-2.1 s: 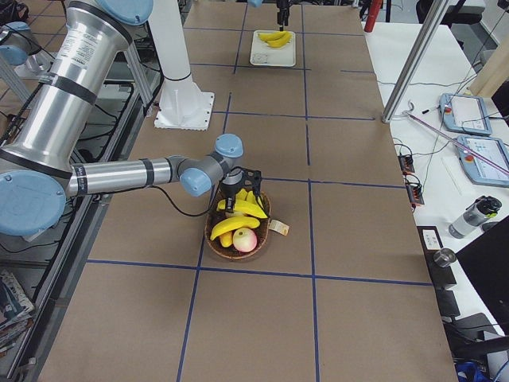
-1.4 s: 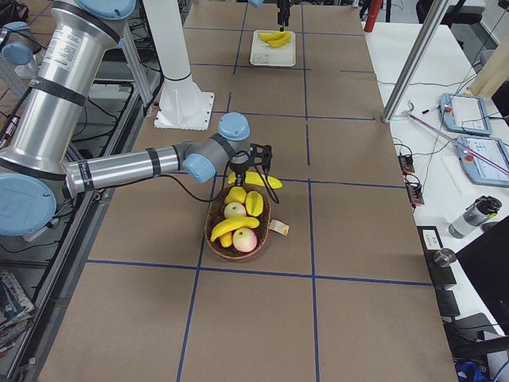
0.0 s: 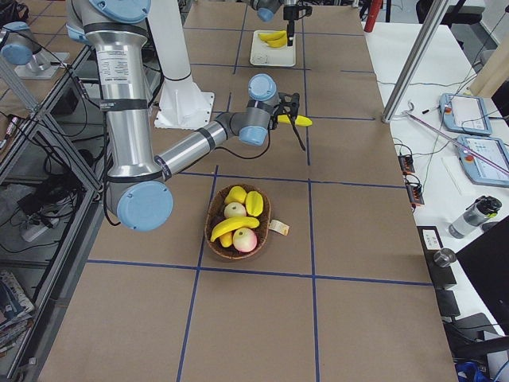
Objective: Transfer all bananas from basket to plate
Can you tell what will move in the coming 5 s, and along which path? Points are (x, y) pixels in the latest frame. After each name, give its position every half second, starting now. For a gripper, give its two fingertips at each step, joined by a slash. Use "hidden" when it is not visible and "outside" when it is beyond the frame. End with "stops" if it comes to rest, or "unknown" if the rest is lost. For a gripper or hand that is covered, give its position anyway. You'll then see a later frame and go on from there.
yellow banana: (292, 120) (283, 98) (278, 87) (275, 84) (272, 80) (270, 79) (270, 79) (270, 78) (271, 77) (278, 69) (286, 60)
robot's left gripper: (290, 47)/(291, 47) (285, 57)/(289, 56) (279, 67)/(284, 65) (275, 75)/(280, 73) (272, 81)/(276, 79) (271, 82)/(275, 81) (272, 83)/(274, 82) (272, 83)/(274, 82) (274, 81)/(276, 81) (280, 78)/(282, 77) (294, 67)/(298, 67)
robot's right gripper: (277, 113)/(276, 122) (269, 91)/(269, 99) (260, 78)/(260, 87) (258, 75)/(257, 83) (257, 75)/(257, 83) (256, 75)/(256, 83) (256, 74)/(255, 82) (256, 73)/(255, 81) (257, 68)/(256, 87) (259, 69)/(258, 89) (266, 74)/(262, 93)

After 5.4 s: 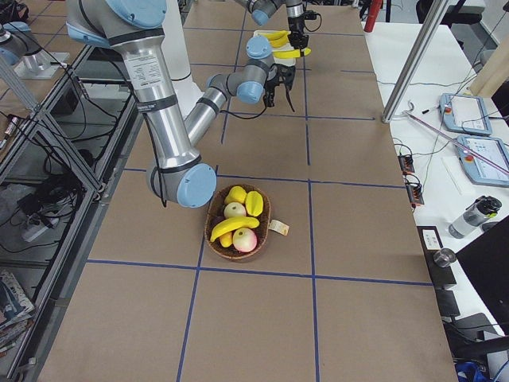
yellow banana: (291, 53) (285, 47) stops
robot's left gripper: (299, 56)/(303, 57) (295, 48)/(300, 50) (290, 39)/(294, 41) (290, 40)/(294, 42) (290, 42)/(295, 43) (287, 41)/(296, 42) (287, 37)/(299, 39) (286, 31)/(295, 34) (273, 40)/(276, 44) (267, 48)/(269, 51) (266, 49)/(268, 53)
robot's right gripper: (277, 86)/(272, 105) (283, 108)/(280, 127) (283, 112)/(280, 132) (282, 111)/(279, 130) (282, 110)/(279, 130) (282, 110)/(279, 130) (283, 113)/(280, 132) (278, 132)/(277, 152) (264, 158)/(265, 178) (244, 191)/(248, 211) (232, 210)/(239, 229)

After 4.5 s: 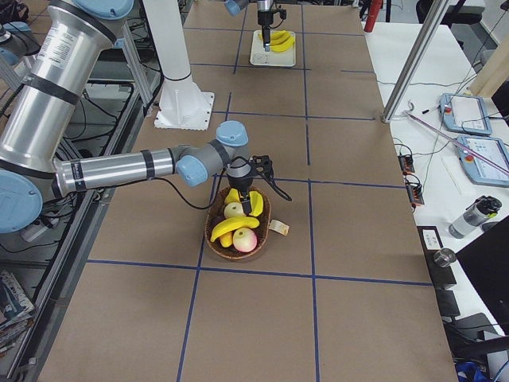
curved yellow banana: (234, 224) (234, 224) (234, 224) (233, 224) (233, 224) (244, 213) (258, 197) (271, 182) (284, 146) (279, 124) (270, 105)
robot's left gripper: (267, 48)/(269, 51) (266, 49)/(268, 53) (266, 49)/(268, 53) (266, 49)/(268, 53) (266, 50)/(268, 53) (266, 50)/(268, 53) (266, 50)/(268, 53) (270, 50)/(271, 53) (272, 56)/(272, 58) (273, 59)/(273, 61) (274, 63)/(275, 64)
robot's right gripper: (243, 192)/(248, 212) (232, 210)/(239, 229) (222, 214)/(231, 231) (220, 220)/(230, 234) (221, 226)/(228, 234) (227, 225)/(232, 232) (237, 215)/(242, 223) (258, 185)/(261, 193) (274, 144)/(275, 153) (268, 116)/(268, 125) (255, 97)/(256, 105)

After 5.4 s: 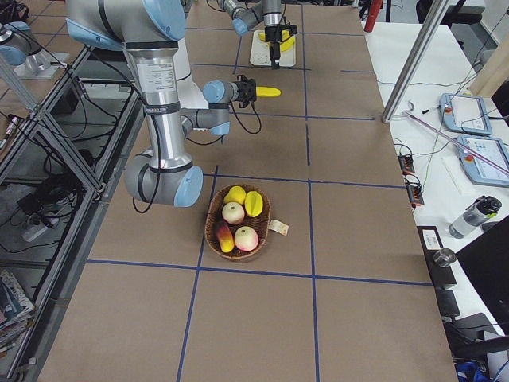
curved yellow banana: (263, 92) (263, 90) (262, 89) (262, 88) (262, 88) (262, 88) (264, 85) (267, 82) (275, 77) (286, 65) (283, 59)
robot's left gripper: (276, 70)/(279, 69) (274, 80)/(277, 79) (272, 87)/(275, 87) (271, 90)/(274, 90) (270, 92)/(272, 92) (270, 93)/(271, 93) (270, 92)/(272, 92) (275, 88)/(277, 88) (284, 82)/(287, 83) (296, 70)/(300, 70) (293, 57)/(298, 59)
robot's right gripper: (251, 88)/(252, 96) (250, 84)/(251, 92) (250, 84)/(251, 92) (250, 84)/(251, 92) (250, 84)/(251, 92) (251, 83)/(251, 92) (251, 76)/(252, 89) (252, 72)/(253, 92) (255, 75)/(256, 94) (260, 78)/(260, 98) (277, 96)/(274, 115)

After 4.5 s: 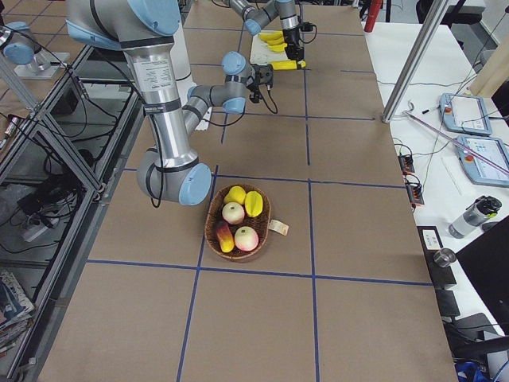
curved yellow banana: (286, 65) (283, 59) (280, 53) (276, 48) (277, 48) (279, 49) (282, 50) stops
robot's left gripper: (296, 69)/(300, 70) (293, 57)/(298, 59) (289, 47)/(293, 49) (284, 43)/(289, 46) (285, 47)/(290, 49) (288, 47)/(293, 49) (293, 45)/(298, 47) (291, 41)/(301, 46) (290, 35)/(299, 41) (292, 20)/(295, 27) outside/(290, 7)
robot's right gripper: (261, 79)/(260, 98) (277, 96)/(275, 115) (282, 125)/(283, 143) (282, 144)/(286, 162) (283, 145)/(286, 163) (283, 144)/(287, 162) (283, 144)/(287, 162) (283, 143)/(286, 161) (284, 146)/(287, 165) (283, 167)/(289, 187) (264, 212)/(273, 237)

